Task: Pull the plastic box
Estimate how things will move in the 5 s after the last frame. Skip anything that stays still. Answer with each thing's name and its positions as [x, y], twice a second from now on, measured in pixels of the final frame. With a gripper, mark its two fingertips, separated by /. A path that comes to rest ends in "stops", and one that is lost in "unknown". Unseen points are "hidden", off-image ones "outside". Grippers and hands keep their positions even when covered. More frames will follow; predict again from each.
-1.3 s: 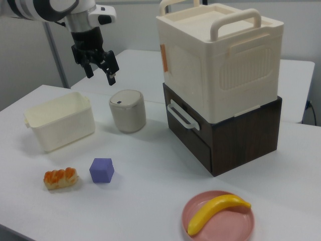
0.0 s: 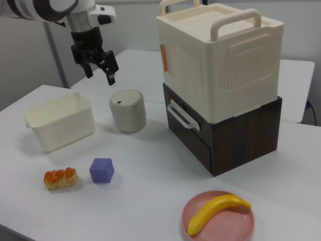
cream plastic box: [61, 121] [61, 121] [61, 121] [61, 121] [61, 121] [61, 121] [61, 121] [61, 121] [62, 122] [64, 125] [66, 128]
gripper: [112, 84]/[92, 77] [109, 85]/[89, 79] [105, 89]/[81, 87] [88, 93]/[63, 98] [76, 96]/[55, 105] [67, 105]/[47, 116] [70, 107]/[49, 117] [73, 115]/[52, 124] [75, 119]/[54, 127] [78, 119]/[58, 129] [82, 124]/[61, 134]

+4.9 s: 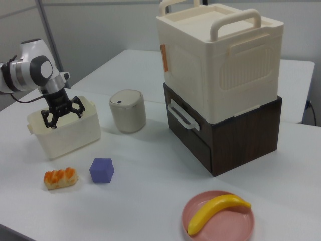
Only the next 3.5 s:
cream plastic box: [66, 127] [68, 129] [71, 131] [73, 133] stops
gripper: [81, 123]/[60, 133] [86, 126]/[65, 136] [90, 127]/[68, 138] [85, 105]/[63, 114] [93, 97]/[71, 98] [106, 92]/[89, 87] [111, 94]/[92, 86] [107, 94]/[88, 86]

